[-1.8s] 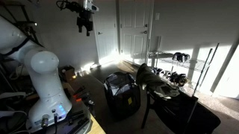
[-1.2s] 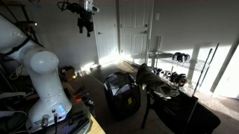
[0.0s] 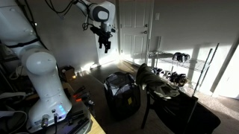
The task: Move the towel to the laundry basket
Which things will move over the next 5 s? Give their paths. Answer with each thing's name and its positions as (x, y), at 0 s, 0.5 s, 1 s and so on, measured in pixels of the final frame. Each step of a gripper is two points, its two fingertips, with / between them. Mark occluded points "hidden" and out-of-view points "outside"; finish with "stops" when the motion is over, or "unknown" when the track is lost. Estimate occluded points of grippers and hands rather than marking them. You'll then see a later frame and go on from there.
gripper: (106, 53)/(101, 49) (110, 53)/(106, 49) (113, 55)/(108, 52) (113, 55)/(108, 52) (113, 55)/(108, 52) (113, 56)/(109, 52) (114, 58)/(112, 54) (115, 63)/(115, 61) (121, 65)/(122, 64) (121, 65)/(122, 64) (126, 71)/(126, 67)

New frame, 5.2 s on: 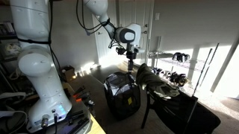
olive green towel: (155, 82) (155, 82) (155, 82) (155, 82) (155, 82) (152, 77) (144, 66) (134, 58) (124, 52) (120, 57) (117, 66)
gripper: (130, 75)/(129, 71) (136, 81)/(136, 77) (143, 79)/(143, 75) (144, 79)/(144, 76) (144, 77)/(144, 77) (143, 68)/(143, 67) (140, 53)/(140, 53) (132, 44)/(132, 43) (121, 41)/(121, 40) (117, 44)/(117, 44) (116, 45)/(115, 44)

